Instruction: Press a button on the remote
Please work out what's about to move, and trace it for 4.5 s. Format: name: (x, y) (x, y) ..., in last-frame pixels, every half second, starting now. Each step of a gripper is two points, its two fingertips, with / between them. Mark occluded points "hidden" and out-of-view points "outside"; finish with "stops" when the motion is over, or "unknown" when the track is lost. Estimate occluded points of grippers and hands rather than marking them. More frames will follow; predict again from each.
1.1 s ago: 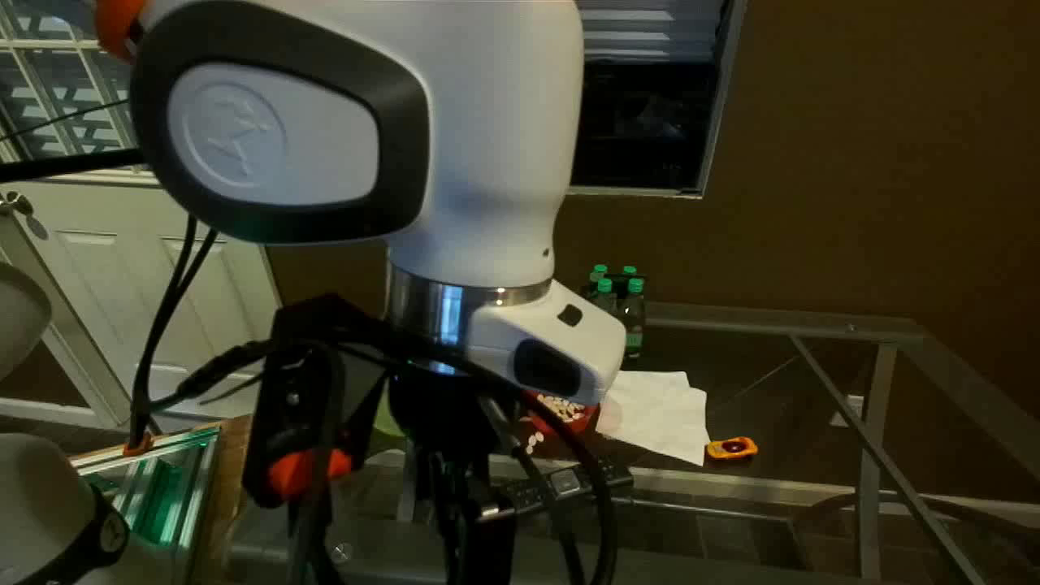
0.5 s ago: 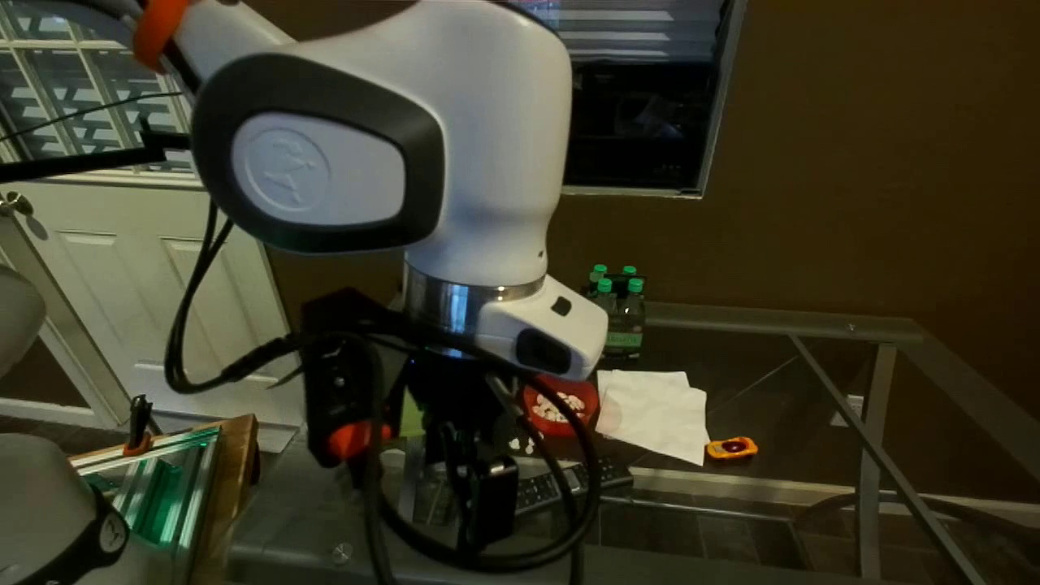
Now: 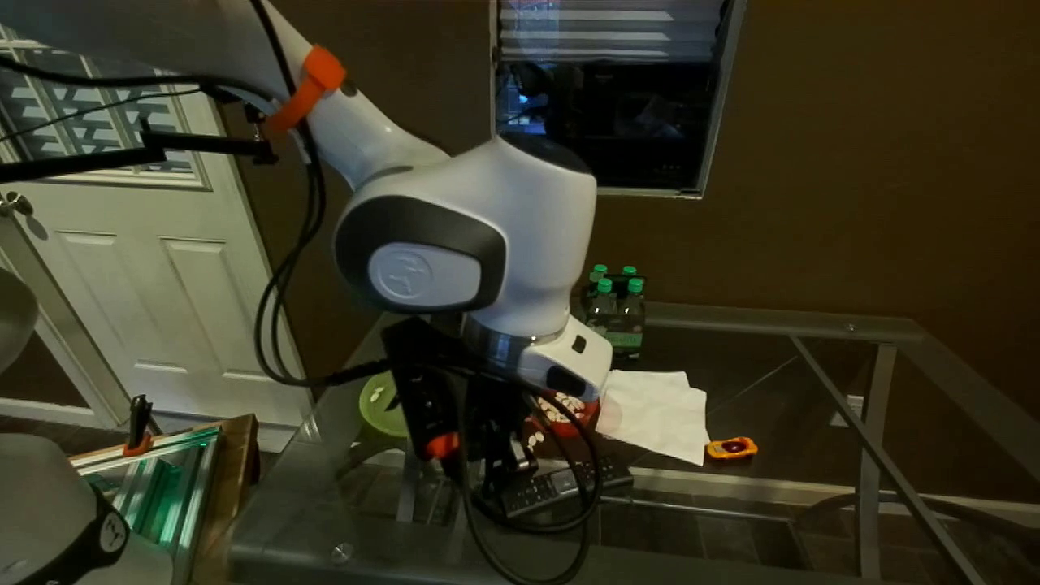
gripper: (492, 496)/(478, 461) (522, 476)/(522, 476) (548, 483)/(548, 483) (558, 484)/(558, 483) (559, 485)/(559, 484) (561, 487)/(561, 487) (561, 496)/(561, 495) (549, 448)/(549, 448) (544, 430)/(532, 413) (529, 419)/(495, 376)

